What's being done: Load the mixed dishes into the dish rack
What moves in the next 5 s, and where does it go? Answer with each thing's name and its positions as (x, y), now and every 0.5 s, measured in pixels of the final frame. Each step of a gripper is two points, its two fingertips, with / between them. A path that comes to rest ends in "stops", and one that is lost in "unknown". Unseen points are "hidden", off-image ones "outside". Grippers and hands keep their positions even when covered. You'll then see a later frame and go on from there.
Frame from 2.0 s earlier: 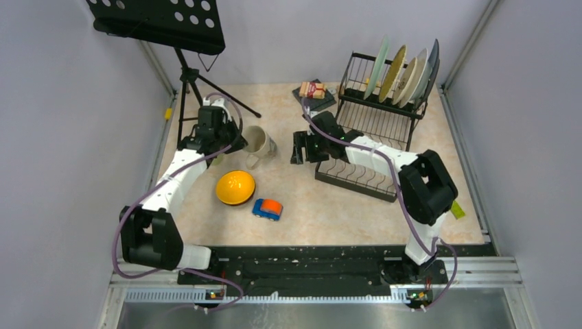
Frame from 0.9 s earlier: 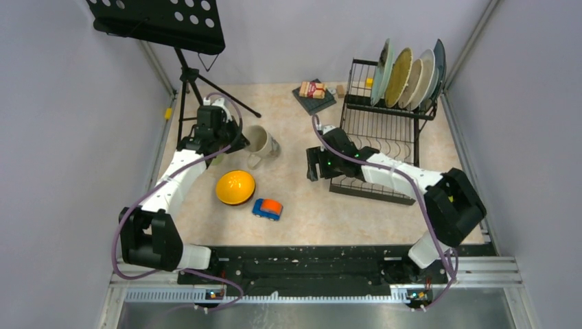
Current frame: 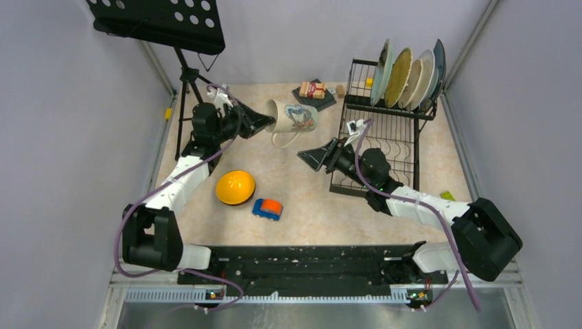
cream patterned mug: (293, 120) (299, 119) (301, 116) (302, 116) (303, 117) stops
robot's left gripper: (273, 119)/(273, 118) (281, 116)/(281, 116) (282, 112)/(282, 112) (284, 113)/(284, 113) (286, 113)/(286, 113) stops
robot's right gripper: (299, 151)/(309, 150) (297, 146)/(303, 146) (298, 142)/(302, 140) (297, 134)/(300, 132) (296, 136)/(299, 133) (310, 138)/(314, 133) (315, 133)/(318, 126) (315, 131)/(317, 124) stops

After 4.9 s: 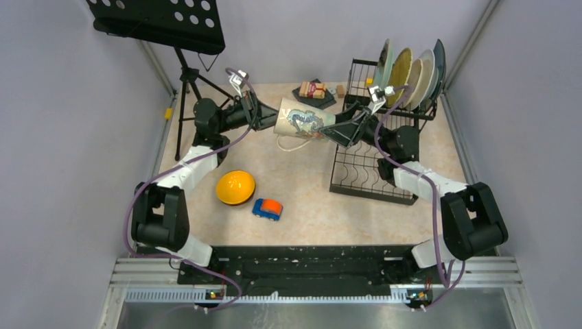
cream patterned mug: (305, 121) (304, 121) (305, 125) (314, 135) (324, 145) (339, 153) (352, 157) (360, 157) (365, 159) stops
robot's left gripper: (288, 115)/(288, 115) (288, 115)/(288, 114) (291, 119)/(292, 118) (296, 130)/(300, 127) (300, 134)/(308, 131) (306, 137)/(321, 133) (309, 138)/(324, 135) (300, 134)/(318, 134) stops
robot's right gripper: (319, 128)/(318, 120) (318, 127)/(317, 120) (318, 131)/(318, 126) (321, 141)/(326, 138) (330, 148)/(341, 150) (346, 148)/(364, 151) (358, 149)/(379, 151) (360, 147)/(383, 146) (362, 151)/(385, 147) stops

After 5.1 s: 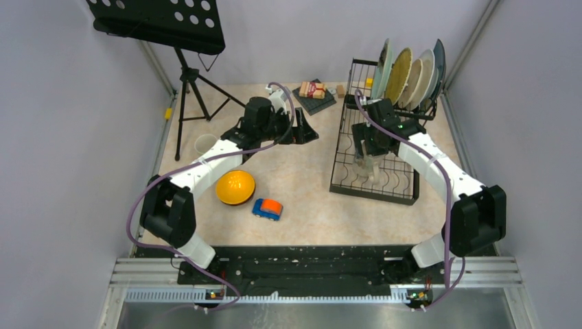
cream patterned mug: (366, 160) (366, 158) (366, 157) (366, 155) (366, 154) (371, 139) (374, 131) (375, 129) (374, 127) (372, 125) (369, 120)
robot's left gripper: (299, 136)/(317, 135) (298, 135)/(317, 135) (298, 136)/(316, 135) (296, 137)/(315, 137) (294, 138)/(313, 137) (293, 137)/(312, 137) (292, 137)/(311, 137) (290, 137)/(309, 137) (272, 136)/(294, 135) (226, 156)/(253, 149) (216, 175)/(240, 164)
robot's right gripper: (360, 153)/(383, 148) (357, 145)/(383, 140) (366, 156)/(388, 153) (367, 175)/(380, 177) (369, 174)/(378, 175) (367, 157)/(374, 159) (356, 140)/(369, 141) (359, 152)/(374, 153) (382, 150)/(395, 157) (378, 134)/(390, 142) (369, 130)/(382, 136)

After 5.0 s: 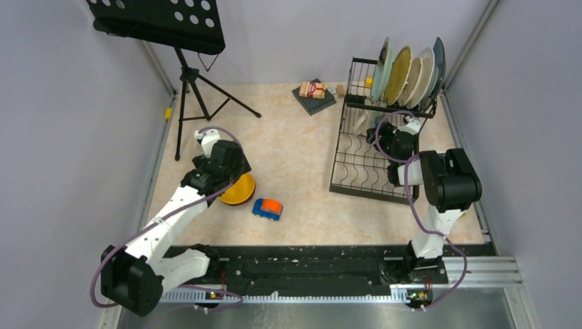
light green mug: hidden hidden hidden hidden (213, 151) (213, 152) (218, 147) (237, 133) (268, 129) (288, 139) (299, 145)
robot's left gripper: (216, 174)/(241, 163) (210, 181)/(232, 167) (202, 159)/(222, 143) (190, 158)/(205, 141) (194, 158)/(203, 147) (200, 159)/(203, 156) (208, 158)/(209, 158) (223, 135)/(223, 135) (260, 121)/(260, 121) (283, 130)/(283, 131) (291, 133)/(291, 134)
robot's right gripper: (369, 130)/(382, 136) (363, 129)/(376, 134) (363, 134)/(376, 139) (364, 143)/(376, 147) (363, 147)/(375, 151) (361, 149)/(372, 153) (358, 145)/(368, 151) (356, 136)/(365, 142) (349, 127)/(353, 130) (327, 130)/(325, 131) (310, 139)/(306, 140)

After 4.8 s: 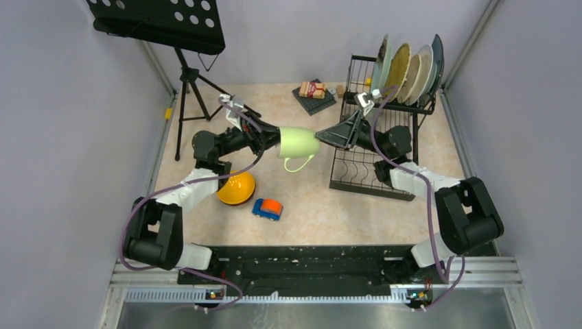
light green mug: (298, 144) (301, 146) (302, 146) (301, 146) (300, 147) (303, 148) (318, 150) (343, 154) (368, 157) (386, 160) (391, 161)
robot's left gripper: (289, 132)/(289, 132) (292, 134)/(293, 134) (292, 132)/(292, 132) (291, 130)/(292, 133) (285, 126)/(292, 134) (282, 128)/(291, 136) (280, 130)/(290, 138) (279, 130)/(291, 140) (275, 128)/(290, 138) stops
robot's right gripper: (316, 133)/(312, 134) (309, 142)/(304, 141) (308, 142)/(302, 142) (307, 143)/(302, 142) (304, 145)/(305, 144) (306, 146)/(312, 145) (312, 147)/(323, 147) (331, 148)/(349, 149) (368, 151)/(389, 154) (381, 154)/(403, 156) (384, 155)/(406, 156)

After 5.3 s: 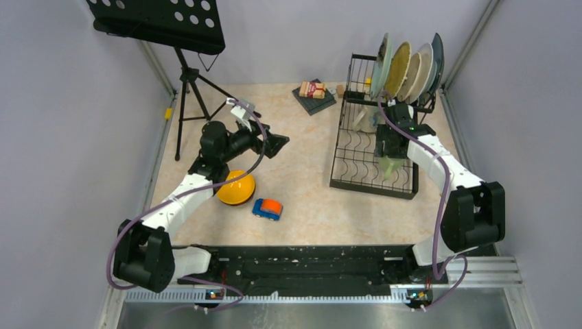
light green mug: (392, 161) (391, 161) (391, 161) (391, 161) (391, 161) (392, 156) (395, 147) (400, 134) (397, 133) stops
robot's left gripper: (271, 127)/(288, 138) (271, 127)/(288, 138) (271, 127)/(288, 138) (271, 127)/(288, 138) (260, 124)/(280, 132) (257, 124)/(278, 131) (258, 125)/(279, 132) (258, 125)/(279, 132) (258, 126)/(279, 133) (258, 129)/(279, 137) (255, 130)/(277, 137)
robot's right gripper: (384, 155)/(406, 156) (384, 154)/(406, 155) (383, 150)/(408, 152) (383, 143)/(408, 145) (385, 167)/(401, 172) (385, 168)/(396, 172) (389, 154)/(399, 158) (391, 141)/(400, 145) (399, 144)/(404, 146) (398, 158)/(402, 161) (394, 140)/(398, 143)

